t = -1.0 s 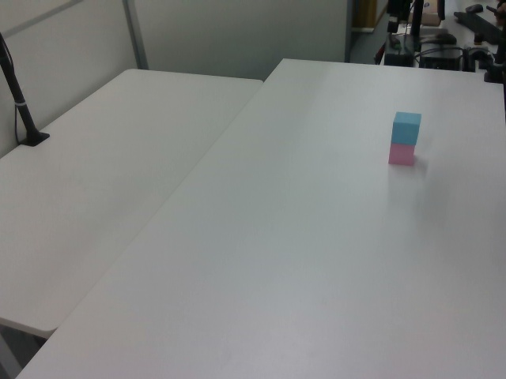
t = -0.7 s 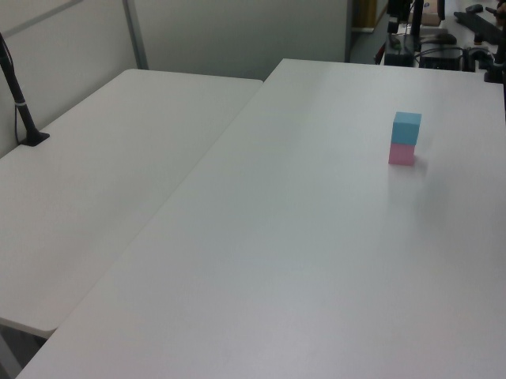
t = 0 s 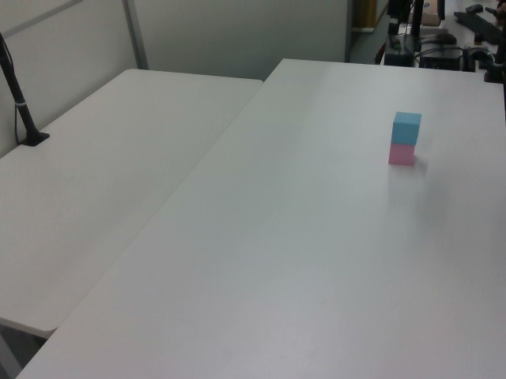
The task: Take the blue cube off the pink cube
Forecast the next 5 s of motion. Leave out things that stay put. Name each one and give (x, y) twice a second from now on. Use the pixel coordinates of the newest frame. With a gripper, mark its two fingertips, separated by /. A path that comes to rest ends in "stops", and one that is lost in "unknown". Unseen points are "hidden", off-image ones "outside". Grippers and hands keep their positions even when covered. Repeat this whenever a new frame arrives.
blue cube: (406, 129) (406, 129) (406, 129) (406, 129) (406, 129) (406, 127) (390, 103) (364, 112) (359, 119) stops
gripper: (403, 22)/(393, 34) (420, 22)/(420, 36) (427, 57)/(426, 72) (414, 98)/(410, 114) (415, 111)/(410, 128) (412, 124)/(409, 135) (399, 100)/(394, 110) (370, 110)/(365, 119) (365, 115)/(358, 125) (364, 103)/(354, 119) (388, 51)/(373, 65)

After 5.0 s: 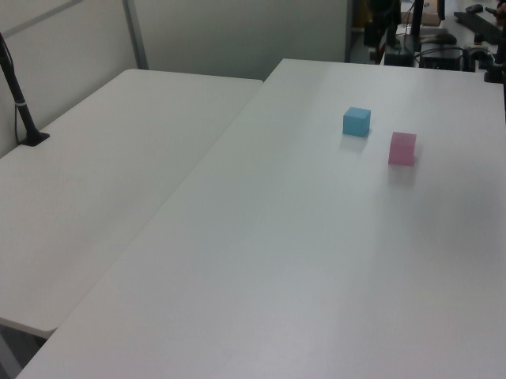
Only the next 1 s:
gripper: (390, 47)/(375, 61) (431, 14)/(415, 28) (414, 26)/(399, 39)

